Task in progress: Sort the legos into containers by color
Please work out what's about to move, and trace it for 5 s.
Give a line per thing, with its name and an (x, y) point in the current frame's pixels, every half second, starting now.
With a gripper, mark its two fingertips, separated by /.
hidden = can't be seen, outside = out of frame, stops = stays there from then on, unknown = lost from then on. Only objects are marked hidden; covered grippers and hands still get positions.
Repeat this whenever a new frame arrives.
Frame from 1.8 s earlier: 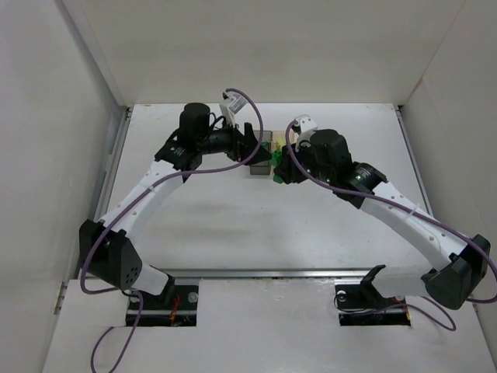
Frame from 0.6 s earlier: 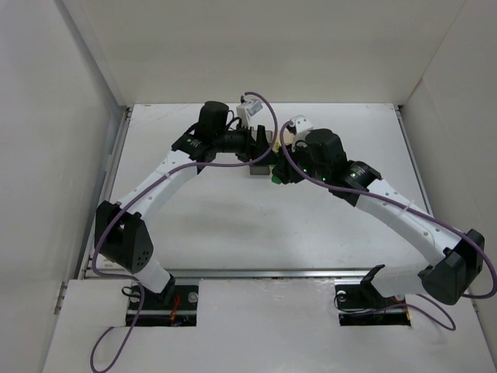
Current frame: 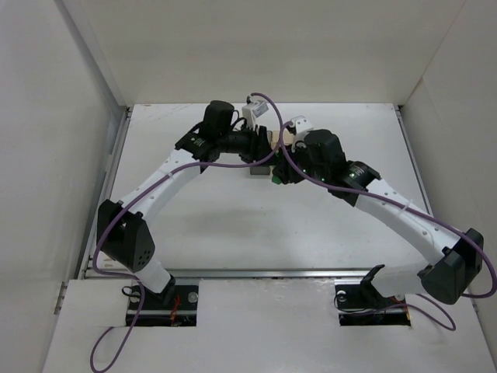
square dark green lego: (277, 179) (282, 205) (292, 195) (296, 192) (295, 207) (296, 222) (299, 227) (297, 229) hidden hidden (259, 148)
long dark green lego: hidden (279, 194) hidden (294, 183) hidden hidden hidden (278, 202) stops
lime green lego: (274, 169) hidden hidden hidden hidden (279, 208) hidden hidden hidden (280, 207) (280, 207)
robot's left gripper: (274, 158)/(279, 161) (269, 150)/(274, 152) (256, 141)/(262, 144) (250, 153)/(265, 158) (245, 152)/(262, 157) (214, 153)/(232, 157) (215, 156)/(233, 161) (214, 153)/(232, 158) (215, 152)/(232, 157) (203, 145)/(223, 150) (194, 142)/(215, 146)
robot's right gripper: (274, 170)/(282, 167) (279, 198)/(287, 195) (289, 194)/(298, 192) (295, 185)/(304, 183) (286, 199)/(294, 196) (270, 215)/(288, 202) (277, 220)/(300, 209) (282, 233)/(302, 224) (288, 229)/(297, 225) (256, 136)/(266, 134) (251, 143)/(271, 139)

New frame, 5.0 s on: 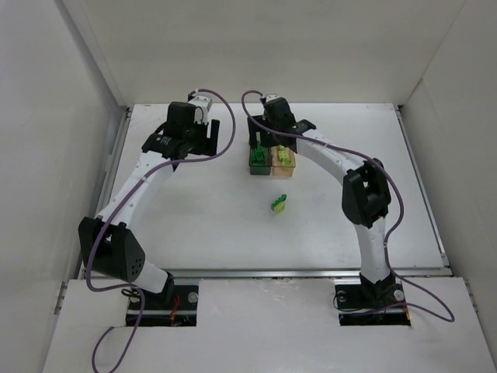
long dark green lego: (278, 202) (278, 202) (279, 203) (280, 204) (280, 204) (282, 204) (281, 204) (283, 203) (273, 188) (260, 175) (255, 170)
lime green lego: (280, 207) (280, 207) (281, 209) (283, 210) (283, 210) (283, 209) (282, 209) (284, 207) (277, 190) (265, 175) (261, 170)
robot's left gripper: (194, 142)/(215, 146) (196, 143)/(217, 147) (201, 149)/(221, 153) (202, 155)/(221, 159) (205, 158)/(224, 162) (207, 159)/(226, 163) (207, 161)/(226, 165) (207, 161)/(225, 165) (217, 161)/(231, 168) (239, 150)/(249, 165) (252, 157)/(261, 162)
robot's right gripper: (251, 143)/(271, 139) (276, 181)/(297, 182) (280, 203)/(291, 205) (278, 201)/(288, 206) (280, 206)/(290, 214) (276, 200)/(284, 210) (278, 205)/(283, 211) (279, 204)/(279, 204) (270, 191)/(270, 191) (260, 183)/(260, 183) (259, 177)/(259, 177)

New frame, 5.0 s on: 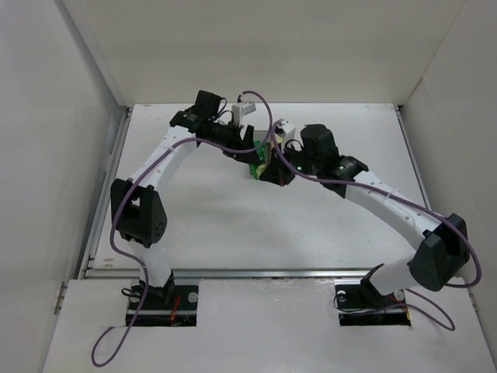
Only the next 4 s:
long dark green lego: (255, 170) (234, 196) (222, 210) hidden (220, 207) (242, 167) (257, 155) stops
lime green lego: (261, 170) hidden (283, 148) stops
robot's left gripper: (252, 158)/(260, 163) (248, 165)/(249, 165) (220, 163)/(231, 176) (221, 189)/(227, 214) (225, 196)/(227, 217) (241, 175)/(244, 180) (261, 149)/(271, 152) (238, 116)/(259, 122) (107, 147)/(136, 138)
robot's right gripper: (259, 177)/(259, 177) (261, 170)/(261, 170) (279, 140)/(280, 140) (273, 137)/(292, 141) (282, 132)/(301, 135) (285, 132)/(305, 135) (294, 129)/(314, 133) (301, 124)/(325, 128) (396, 138)/(420, 156)

